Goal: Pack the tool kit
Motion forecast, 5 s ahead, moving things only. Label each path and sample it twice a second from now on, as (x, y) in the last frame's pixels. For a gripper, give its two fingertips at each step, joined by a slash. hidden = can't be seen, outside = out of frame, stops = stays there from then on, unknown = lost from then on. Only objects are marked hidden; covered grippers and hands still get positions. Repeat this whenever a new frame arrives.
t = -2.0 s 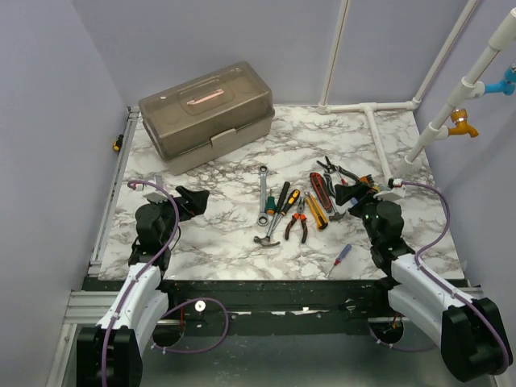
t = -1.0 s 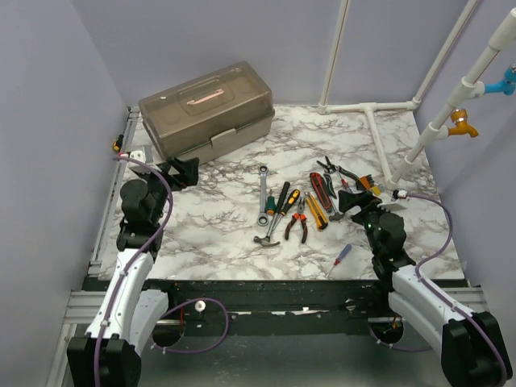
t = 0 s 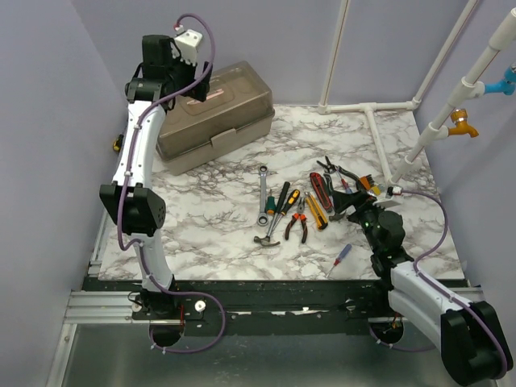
translucent brown toolbox: (207, 118) (207, 118) (209, 119) (210, 133) (218, 151) (218, 151) (218, 151) (218, 151) (218, 153) (217, 162) (215, 171)
robot's left gripper: (180, 77)/(207, 88) (189, 93)/(209, 105) (201, 98)/(203, 99) (206, 108)/(208, 108) (211, 132)/(224, 130) (198, 128)/(225, 125) (169, 135)/(196, 128) (174, 129)/(196, 119) (188, 139)/(202, 132) (182, 154)/(194, 150) (180, 170)/(196, 165)
robot's right gripper: (334, 191)/(353, 197) (333, 191)/(351, 198) (332, 192)/(350, 199) (330, 192)/(349, 199) (330, 191)/(348, 198) (329, 191)/(348, 198) (322, 191)/(339, 196) (281, 159)/(292, 165) (263, 165)/(273, 174) (243, 184)/(252, 192) (249, 191)/(258, 201)

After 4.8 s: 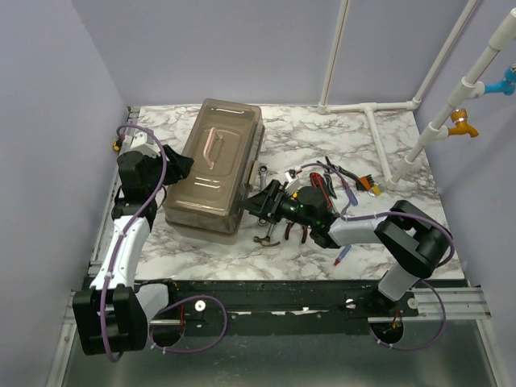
robot's left gripper: (180, 163)/(192, 160) (179, 175)/(198, 168) (173, 159)/(196, 150) (188, 159)/(204, 151) (189, 151)/(203, 145) (189, 153)/(204, 147) (191, 157)/(209, 153) (192, 156)/(210, 153) (193, 156)/(211, 153) (193, 157)/(212, 155) (191, 166)/(211, 163)
robot's right gripper: (240, 202)/(250, 210) (262, 175)/(270, 186) (256, 173)/(259, 185) (254, 174)/(254, 183) (252, 172)/(255, 181) (257, 169)/(264, 176) (260, 167)/(273, 177) (259, 167)/(262, 179) (259, 167)/(261, 179) (268, 169)/(276, 181) (289, 161)/(305, 169)

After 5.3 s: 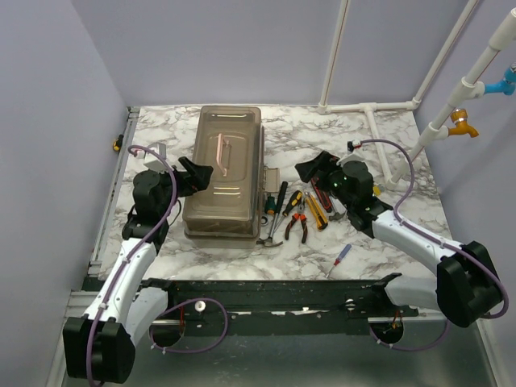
translucent brown toolbox: (224, 174) (228, 175) (231, 175) (230, 175) (228, 176) (227, 174) (219, 172) (216, 170) (215, 169) (212, 169) (206, 168)
robot's left gripper: (191, 172)/(211, 167) (197, 154)/(220, 149) (197, 136)/(220, 133) (224, 151)/(237, 150) (229, 149)/(230, 149) (223, 143)/(224, 143) (202, 138)/(203, 137) (194, 137)/(195, 137) (190, 137)/(191, 136) (178, 137)/(178, 136) (146, 144)/(147, 143)
robot's right gripper: (298, 165)/(316, 171) (294, 170)/(313, 174) (293, 174)/(311, 177) (293, 177)/(311, 181) (292, 178)/(310, 182) (291, 179)/(309, 183) (279, 165)/(291, 171) (270, 158)/(282, 164) (263, 154)/(275, 159) (265, 154)/(267, 155) (267, 154)/(268, 155)

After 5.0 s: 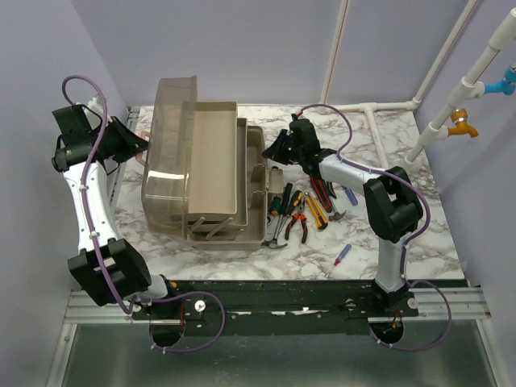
translucent brown toolbox: (206, 168) (196, 172) (192, 176) (191, 177) (191, 177) (191, 177) (192, 174) (195, 166) stops
robot's left gripper: (146, 144)/(147, 143) (112, 161)/(130, 143) (99, 154)/(117, 134) (121, 152)/(146, 137) (166, 184)/(193, 179) (165, 225)/(191, 214) (165, 223)/(191, 211) (170, 201)/(196, 190) (165, 185)/(194, 181) (230, 189)/(257, 199) (250, 193)/(276, 203)
robot's right gripper: (267, 154)/(268, 155) (269, 154)/(270, 155) (270, 155)/(271, 155) (271, 154)/(272, 154) (269, 153)/(276, 155) (269, 152)/(280, 156) (268, 148)/(277, 152) (277, 126)/(286, 130) (280, 121)/(295, 129) (322, 157)/(339, 165) (321, 183)/(338, 187)

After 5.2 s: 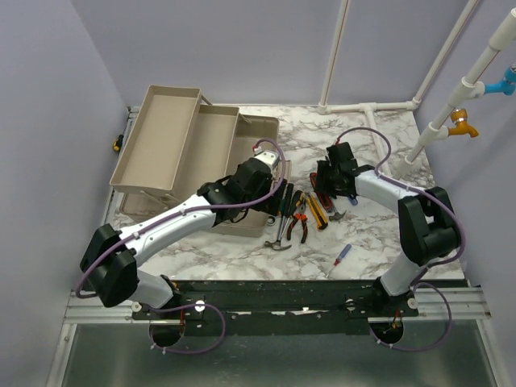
red utility knife: (321, 192) (321, 190) (328, 173) (301, 163) (274, 154) (230, 152) (195, 163) (185, 169) stops
robot's left gripper: (253, 193)/(279, 203) (257, 192)/(277, 197) (272, 195)/(275, 196) (274, 180)/(292, 184) (239, 171)/(267, 179) (180, 189)/(211, 194) (174, 196)/(206, 205) (193, 200)/(222, 214) (207, 206)/(232, 223) (209, 206)/(234, 224) (205, 204)/(230, 220)
robot's right gripper: (317, 189)/(334, 192) (322, 191)/(326, 191) (329, 174)/(333, 175) (323, 170)/(327, 171) (290, 155)/(294, 156) (223, 150)/(227, 151) (214, 150)/(228, 153) (279, 171)/(296, 173) (305, 210)/(323, 213) (311, 219)/(325, 222) (313, 218)/(322, 220)

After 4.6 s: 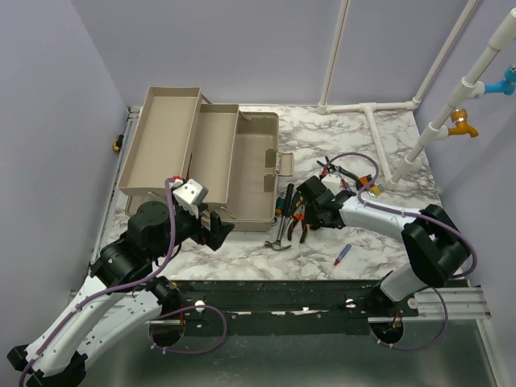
yellow utility knife: hidden hidden (277, 156) (231, 161) (202, 166) stops
red and black pliers: (298, 221) (298, 221) (298, 221) (298, 221) (298, 221) (298, 221) (298, 221) (300, 219) (307, 203) (293, 170) (257, 173)
robot's left gripper: (209, 206)/(234, 224) (204, 204)/(230, 221) (185, 200)/(214, 212) (171, 198)/(201, 206) (183, 198)/(212, 208) (212, 204)/(236, 220) (214, 206)/(237, 223) (213, 205)/(236, 223) (213, 205)/(236, 223) (203, 201)/(229, 215) (192, 197)/(220, 208)
robot's right gripper: (310, 219)/(324, 222) (314, 214)/(323, 216) (272, 168)/(280, 170) (213, 158)/(220, 160) (215, 154)/(234, 158) (291, 183)/(311, 186) (303, 223)/(320, 225) (304, 229)/(312, 230) (320, 214)/(322, 214) (293, 176)/(294, 176) (259, 182)/(260, 182)

